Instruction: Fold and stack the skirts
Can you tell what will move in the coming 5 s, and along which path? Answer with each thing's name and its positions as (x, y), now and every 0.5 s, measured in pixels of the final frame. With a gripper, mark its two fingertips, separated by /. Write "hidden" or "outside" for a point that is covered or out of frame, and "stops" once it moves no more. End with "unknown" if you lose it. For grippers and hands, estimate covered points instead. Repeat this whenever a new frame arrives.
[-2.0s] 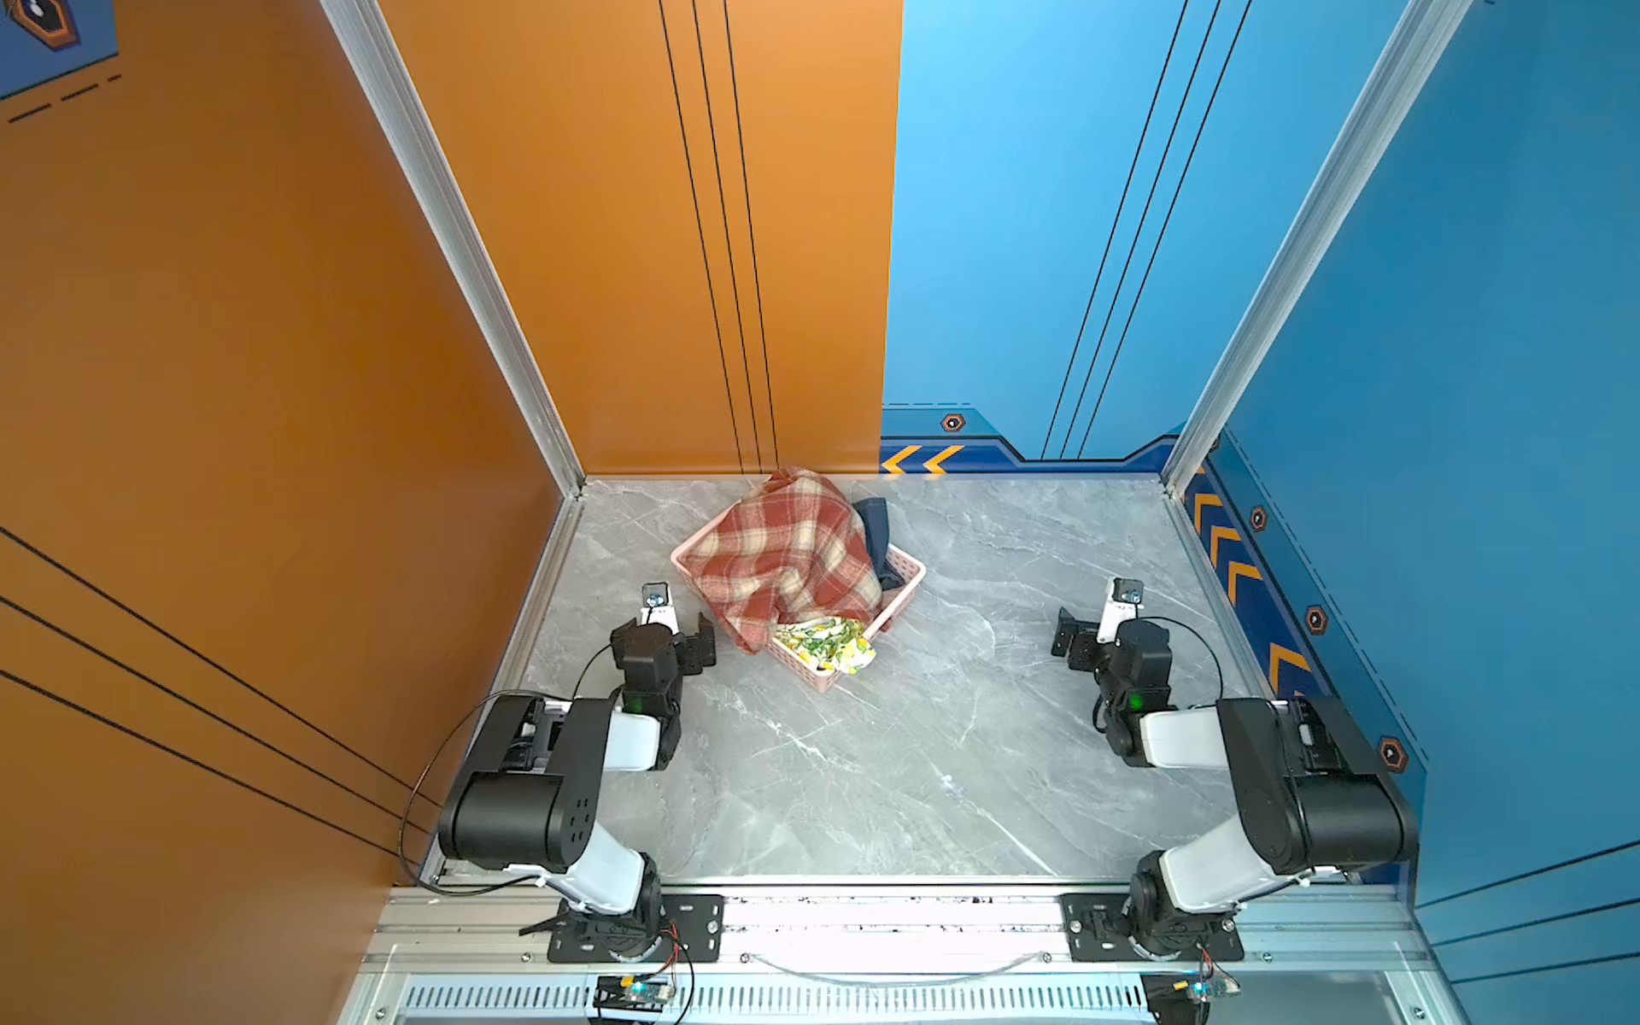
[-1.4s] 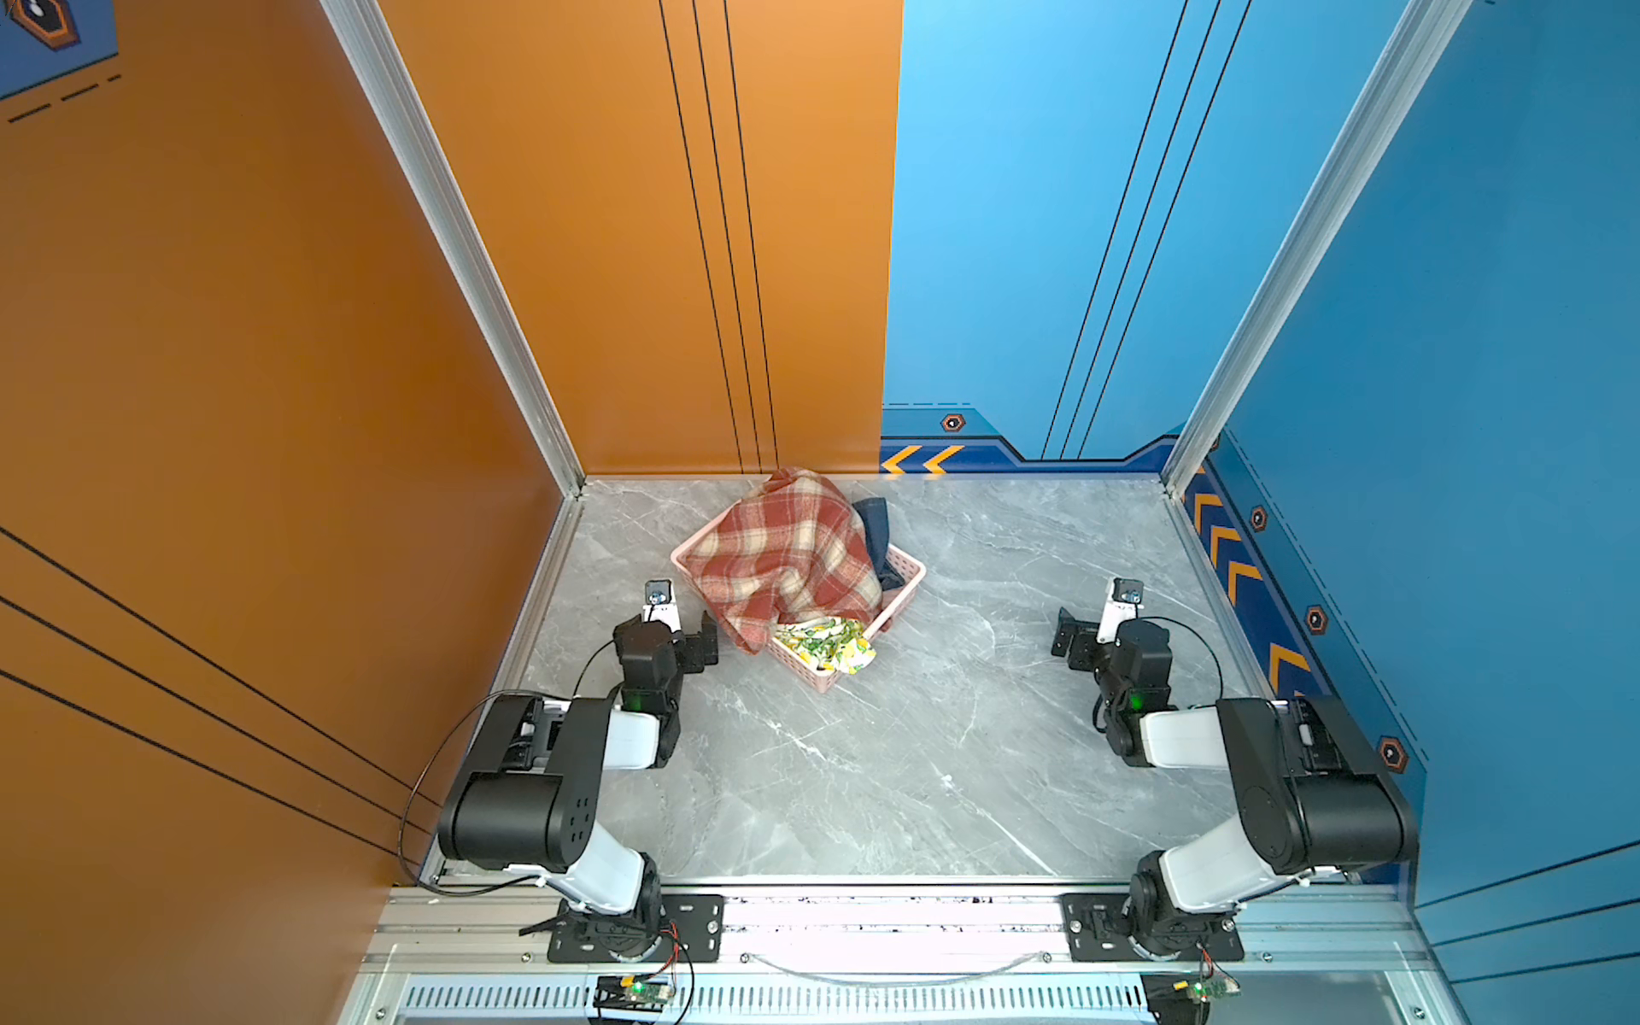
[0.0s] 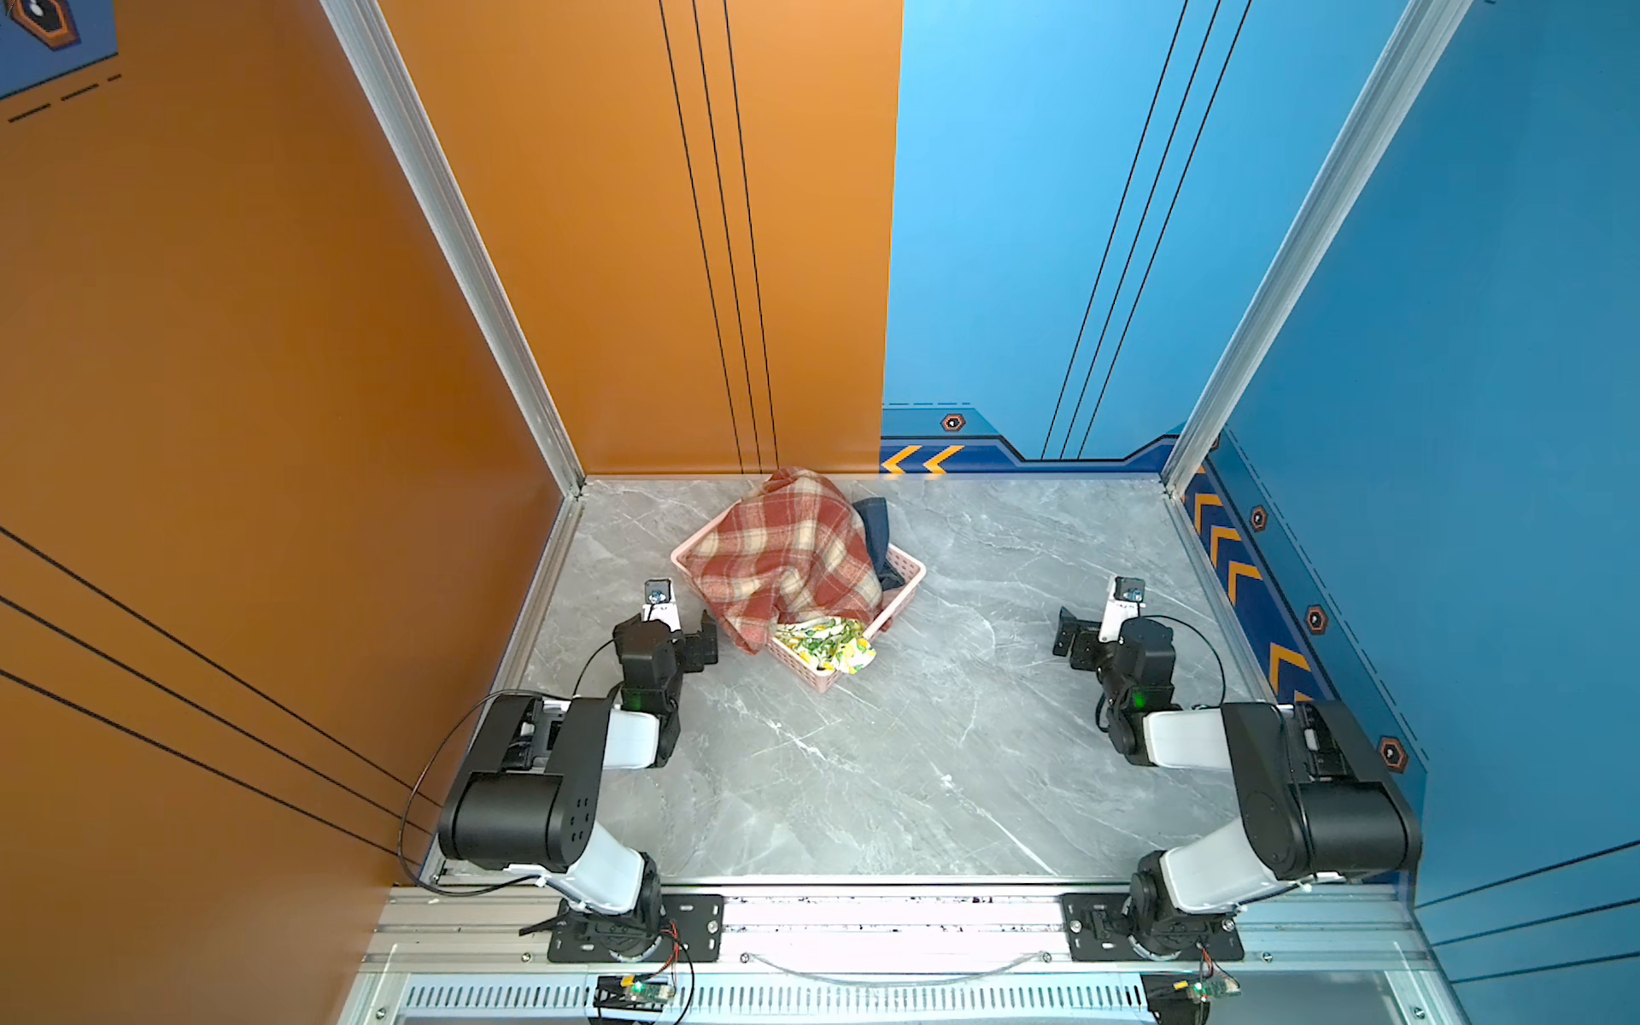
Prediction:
red plaid skirt: (782, 553) (782, 553) (782, 553) (782, 553) (779, 551) (760, 520) (713, 494) (707, 487) (707, 487) (717, 489) (721, 486)
pink plastic basket: (799, 587) (799, 587) (799, 587) (799, 587) (799, 587) (780, 553) (729, 520) (718, 510) stops
yellow floral skirt: (823, 641) (823, 641) (823, 641) hidden hidden (820, 605) hidden (779, 525) stops
dark blue denim skirt: (864, 541) (864, 541) (864, 541) (864, 541) (864, 541) (840, 500) (771, 461) (747, 454) hidden (746, 454) (746, 454)
robot's left gripper: (643, 617)/(703, 614) (626, 581)/(692, 571) (720, 573)/(780, 584) (825, 661)/(863, 700) (860, 642)/(873, 655) (866, 585)/(871, 588) (820, 528)/(825, 529) (808, 501)/(826, 502) (793, 455)/(845, 458) (690, 472)/(745, 470) (725, 487)/(726, 487)
robot's right gripper: (1062, 611)/(1124, 618) (1048, 577)/(1117, 579) (1031, 594)/(1096, 603) (1045, 589)/(1106, 605) (1066, 584)/(1129, 603) (1067, 584)/(1129, 604) (1032, 582)/(1092, 597) (1006, 572)/(1066, 583) (1010, 562)/(1071, 574) (965, 572)/(1026, 577) (925, 569)/(986, 567)

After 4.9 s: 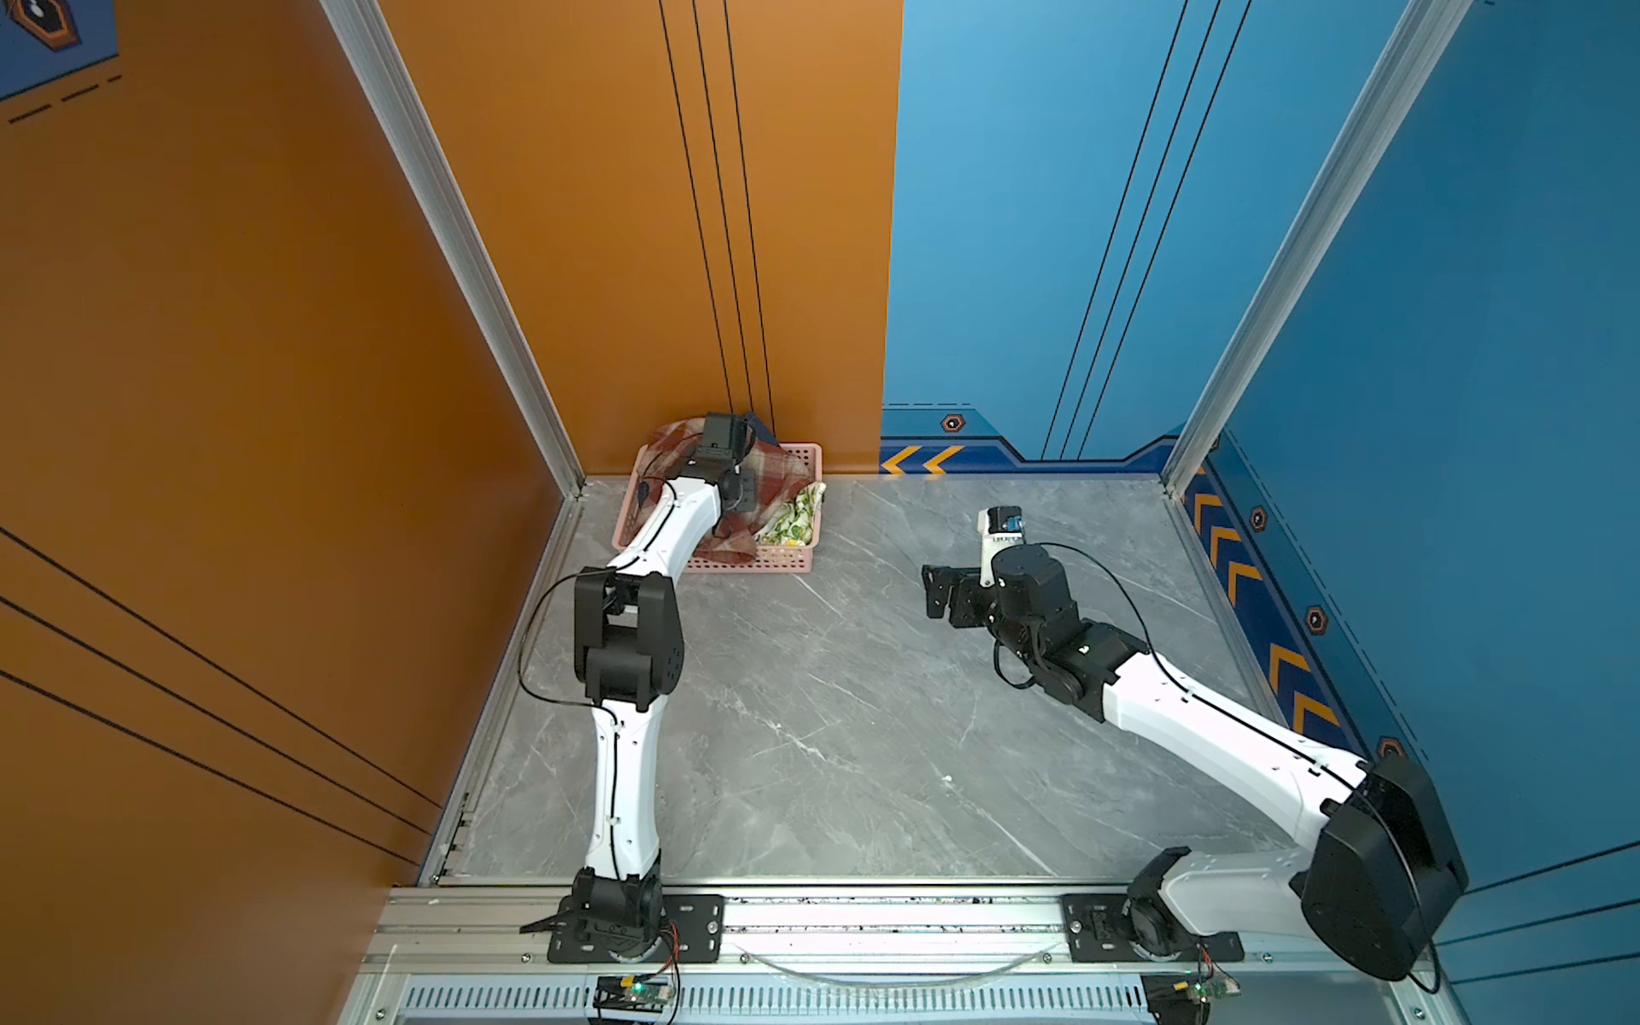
red plaid skirt: (720, 487) (728, 482) (772, 453) (826, 457) (921, 591) (918, 646) (912, 653) (912, 653) (912, 653) (934, 651) (954, 645)
yellow floral skirt: (776, 520) (769, 520) (760, 517) (752, 513) (745, 502) stops
dark blue denim skirt: (746, 454) (746, 454) (730, 469) (717, 481) stops
robot's left gripper: (719, 490)/(733, 490) (709, 429)/(711, 429) (705, 373)/(707, 373) (844, 352)/(846, 352) (885, 458)/(911, 462) (832, 547)/(877, 548) (774, 600)/(820, 598) (760, 606)/(811, 604) (753, 602)/(809, 601) (767, 605)/(814, 612) (796, 622)/(839, 631)
robot's right gripper: (925, 570)/(986, 568) (941, 553)/(1005, 553) (970, 553)/(1034, 559) (1059, 537)/(1118, 565) (1122, 555)/(1177, 594) (1027, 618)/(1085, 635) (925, 731)/(976, 711) (900, 752)/(937, 730) (909, 744)/(912, 742) (970, 652)/(971, 651) (990, 585)/(992, 585)

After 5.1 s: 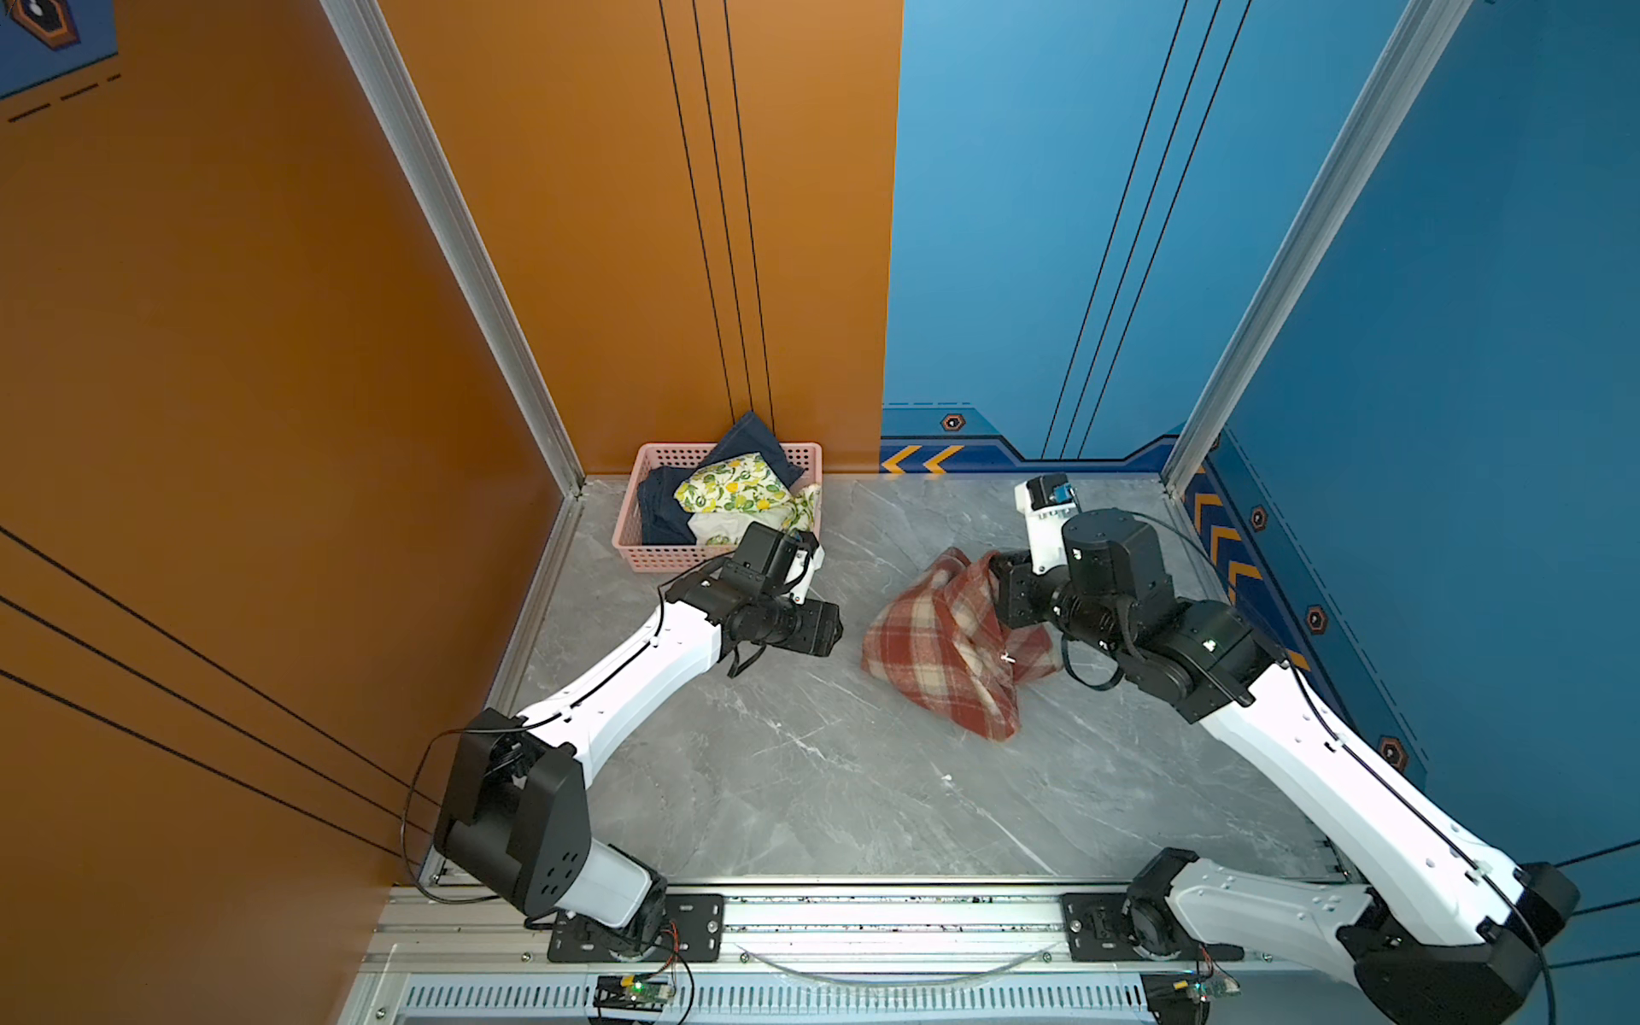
red plaid skirt: (958, 643) (1002, 579) (1004, 600) (985, 643) (992, 643) (999, 621) (1005, 598) (1010, 589) (1010, 601) (1010, 614) (1010, 635)
robot's left gripper: (798, 623)/(840, 632) (798, 608)/(840, 615) (821, 626)/(859, 622) (874, 653)/(909, 648) (932, 688)/(970, 693) (968, 696)/(969, 697) (920, 569)/(922, 569) (883, 441)/(884, 441) (912, 357)/(913, 356) (847, 705)/(888, 696) (860, 685)/(903, 687)
robot's right gripper: (993, 560)/(994, 559) (1037, 464)/(1039, 464) (1012, 498)/(1014, 498) (1020, 568)/(1021, 567) (1031, 562)/(1033, 562) (1036, 563)/(1038, 563) (1094, 547)/(1096, 547) (1193, 462)/(1195, 463) (1207, 389)/(1209, 390) (1119, 658)/(1177, 702) (1102, 680)/(1157, 728)

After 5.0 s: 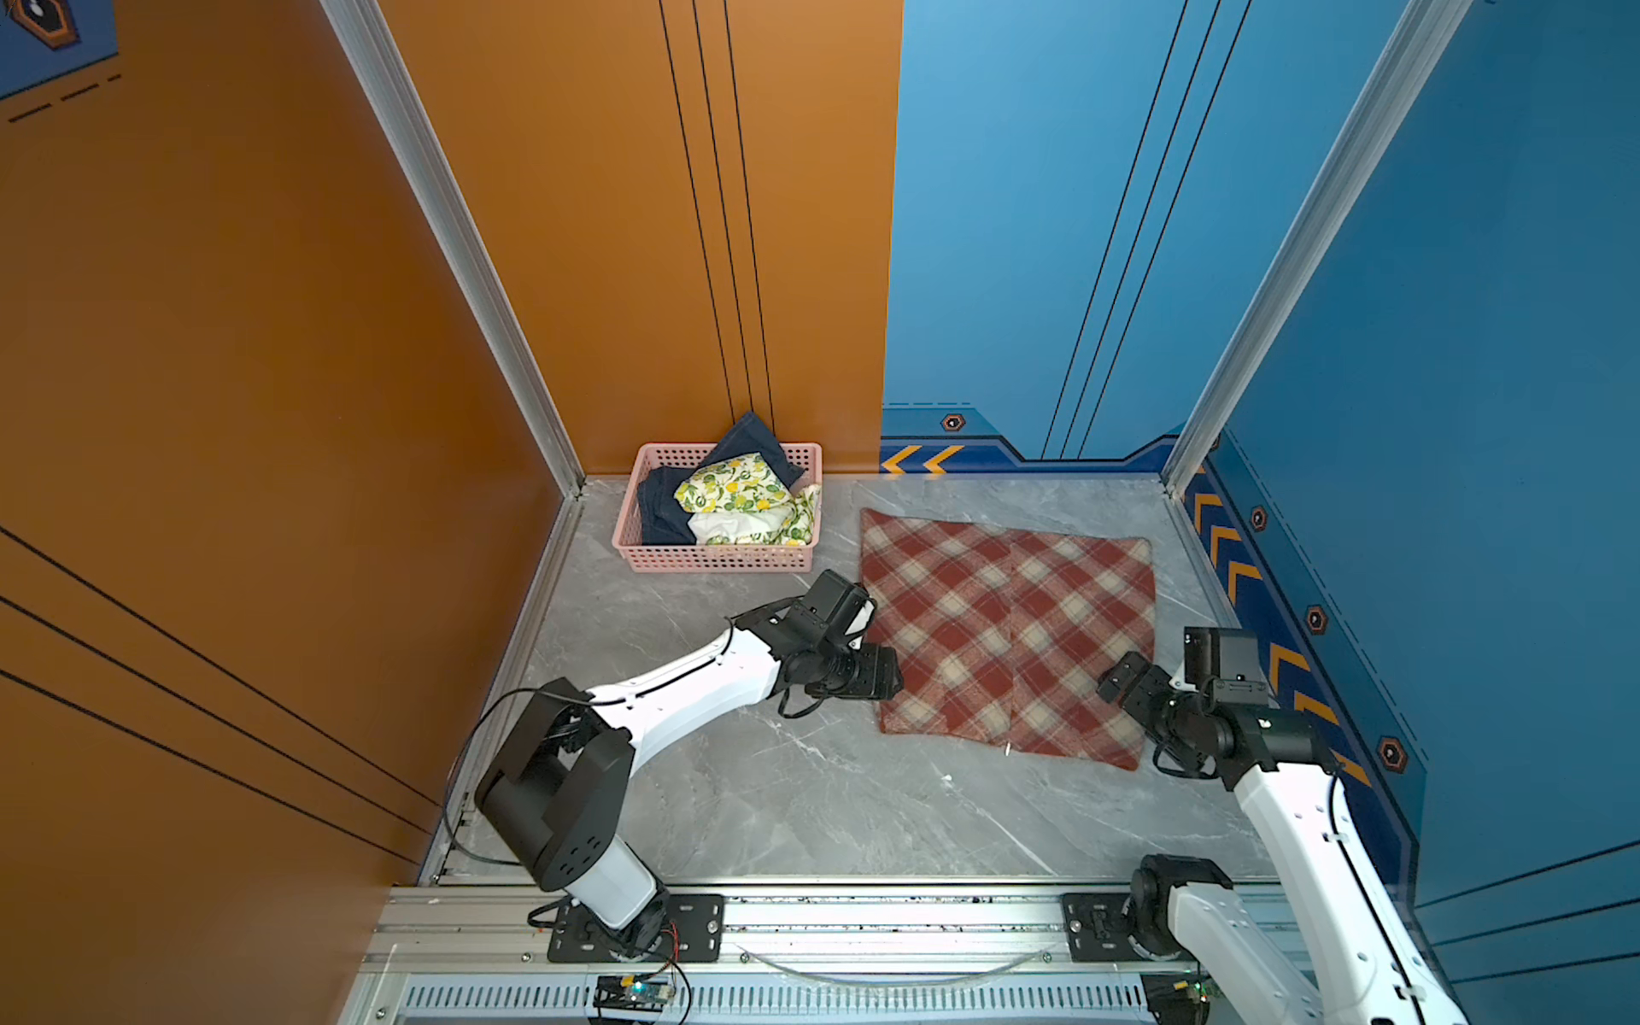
red plaid skirt: (1010, 635) (1010, 635) (1010, 635) (1010, 634) (979, 623) (933, 618) (933, 618) (933, 618) (933, 618) (936, 627) (948, 652)
robot's left gripper: (860, 685)/(903, 687) (874, 718)/(905, 726) (875, 719)/(882, 720) (879, 721)/(879, 721) (882, 720)/(883, 720) (876, 721)/(877, 721) (971, 765)/(980, 770) (865, 707)/(895, 712) (750, 663)/(795, 656) (736, 654)/(780, 644) (742, 648)/(784, 638)
robot's right gripper: (1102, 680)/(1157, 728) (1115, 689)/(1165, 742) (1107, 718)/(1147, 761) (1124, 733)/(1124, 734) (1040, 649)/(1042, 650) (943, 612)/(989, 630) (1074, 586)/(1125, 627) (944, 623)/(1006, 631) (855, 674)/(904, 660) (883, 700)/(897, 694) (950, 742)/(990, 731)

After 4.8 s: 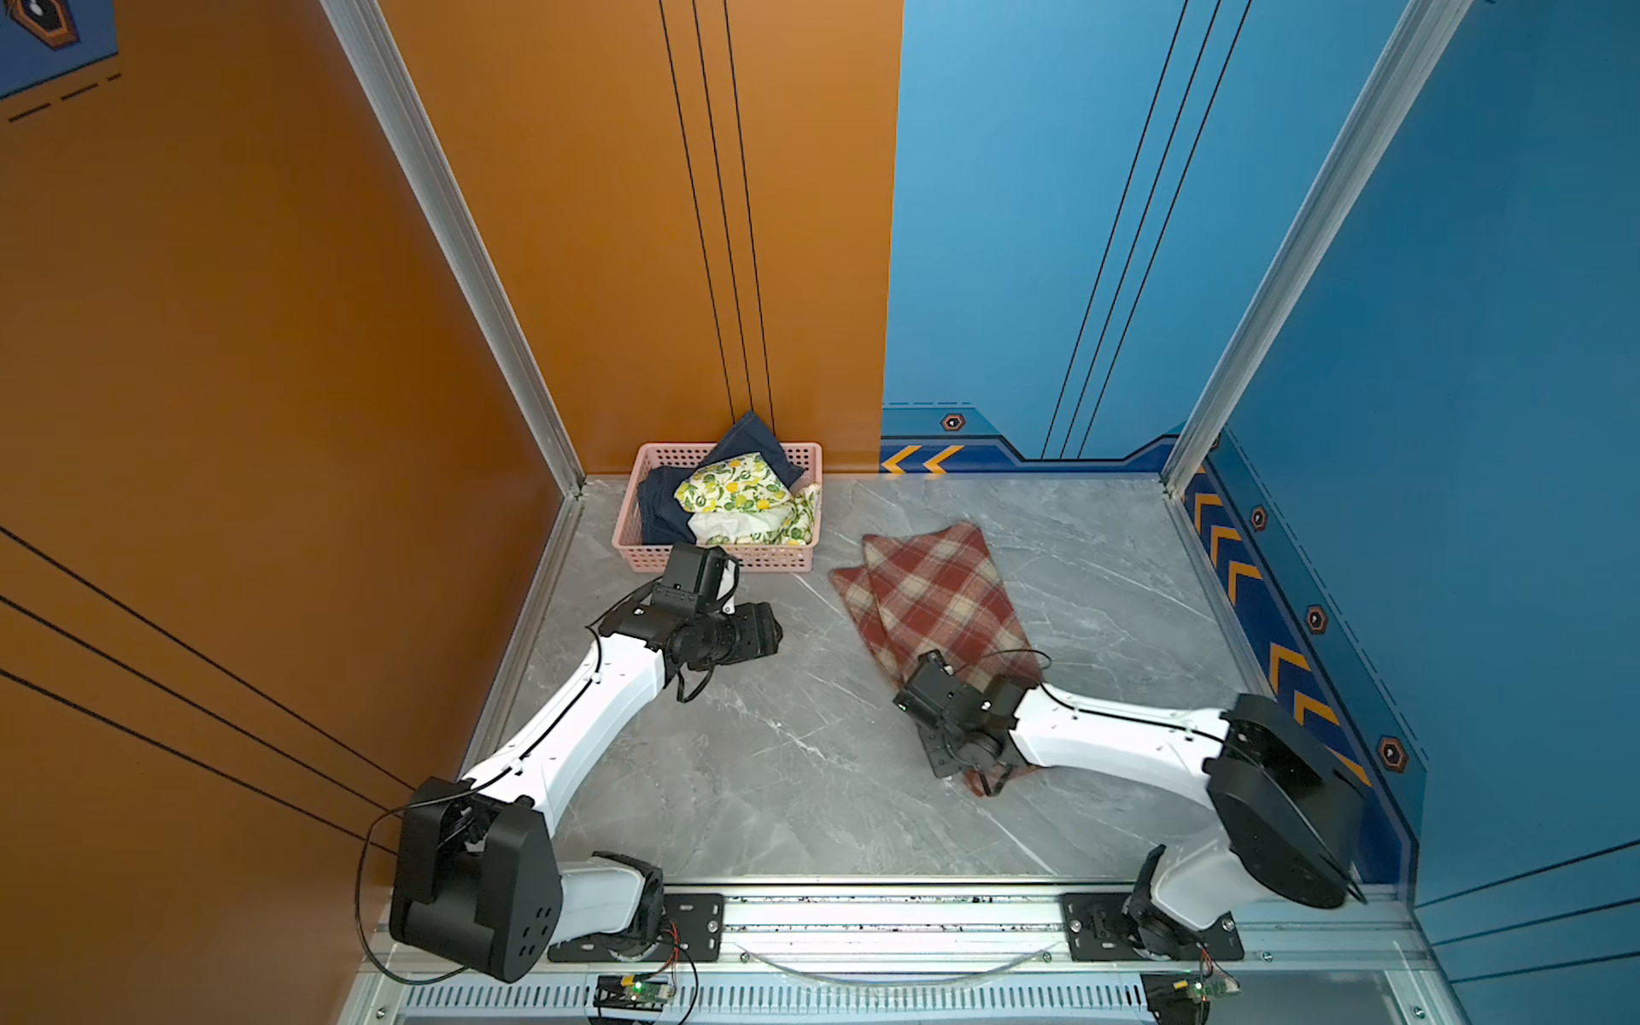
red plaid skirt: (940, 641) (960, 668) (963, 674) (963, 674) (963, 674) (963, 676) (966, 685) stops
robot's left gripper: (736, 644)/(780, 633) (770, 657)/(808, 649) (792, 643)/(822, 636) (818, 638)/(841, 632) (836, 624)/(840, 623) (830, 617)/(830, 617) (828, 615)/(828, 615) (805, 631)/(805, 631) (801, 639)/(813, 628) (803, 631)/(813, 622) (811, 637)/(811, 637)
robot's right gripper: (949, 746)/(957, 742) (895, 651)/(935, 645) (860, 619)/(886, 611) (874, 613)/(892, 607) (883, 610)/(884, 610) (880, 604)/(881, 604) (868, 627)/(868, 627) (862, 626)/(863, 626) (871, 616)/(871, 616) (870, 623)/(870, 622) (857, 634)/(858, 633)

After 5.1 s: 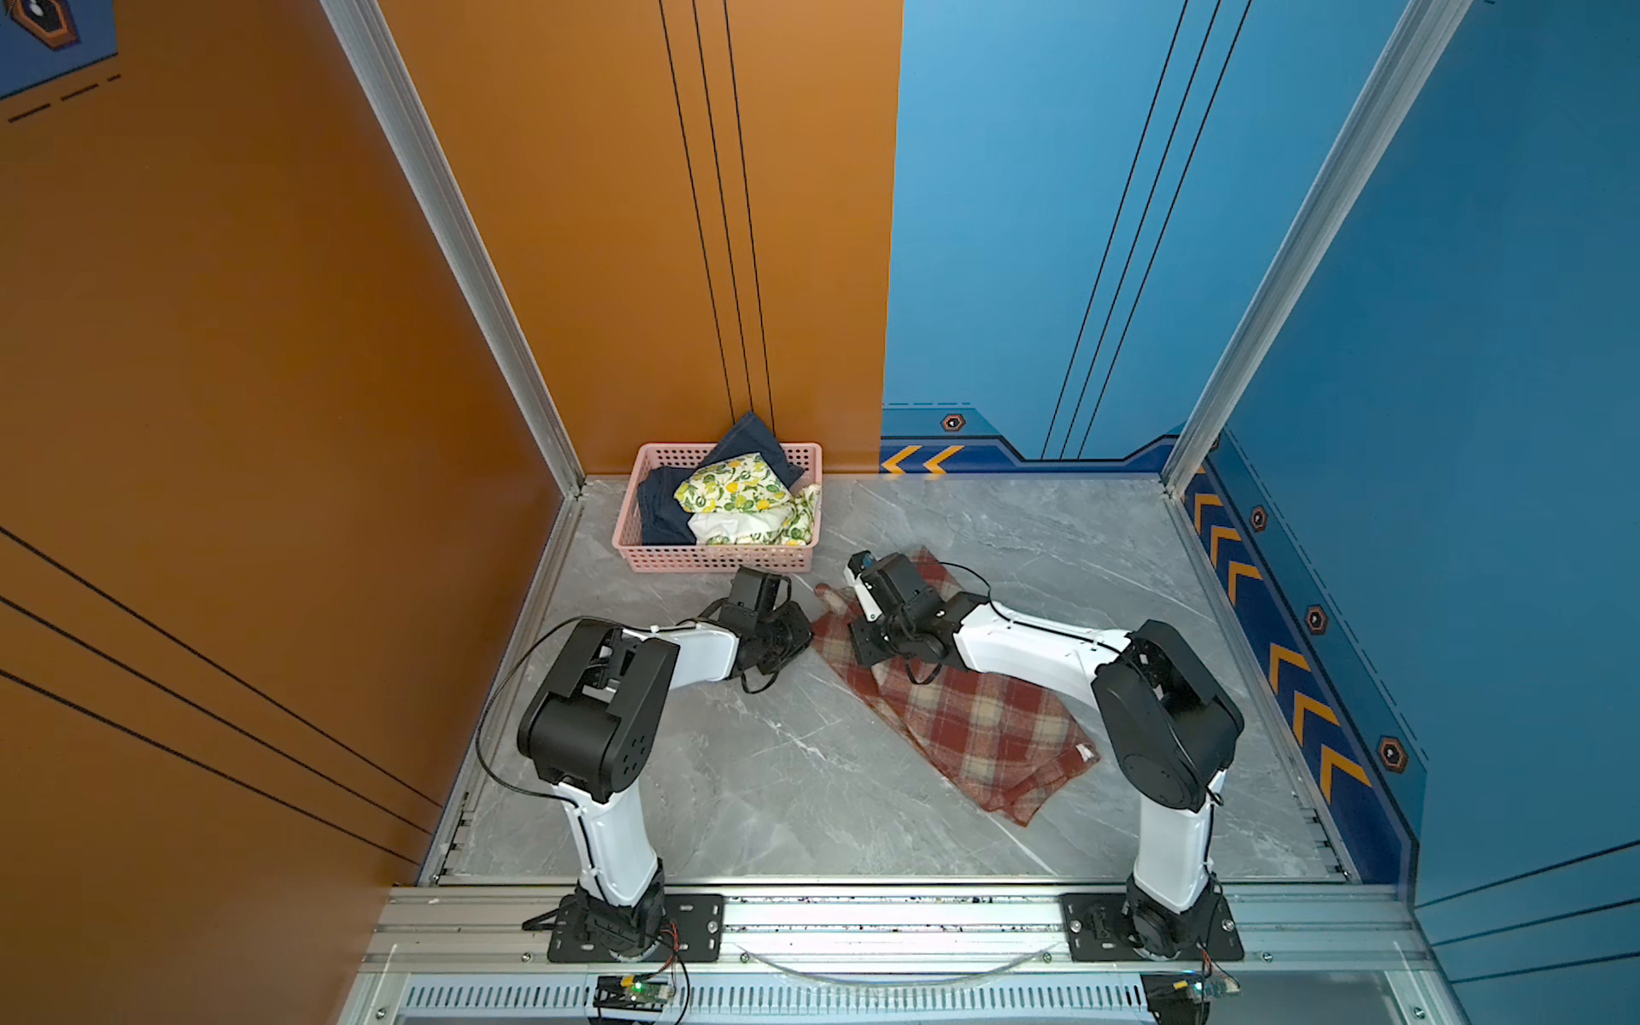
red plaid skirt: (958, 692) (950, 690) (941, 689) (930, 690) (916, 692) (896, 681) (876, 670) (864, 664) (864, 664) (864, 664) (879, 657)
robot's left gripper: (811, 636)/(811, 635) (805, 633)/(806, 632) (797, 631)/(798, 630) (786, 639)/(787, 639) (763, 671)/(764, 670) (742, 689)/(743, 689) (727, 747)/(741, 734) (704, 726)/(721, 713) (750, 701)/(764, 696) (761, 709)/(761, 709) (769, 701)/(769, 701)
robot's right gripper: (856, 636)/(857, 636) (853, 644)/(853, 643) (843, 663)/(843, 663) (827, 690)/(850, 677) (859, 653)/(900, 645) (925, 669)/(968, 676) (876, 604)/(917, 609) (934, 598)/(977, 608) (953, 681)/(994, 692) (966, 697)/(967, 697) (996, 655)/(996, 656)

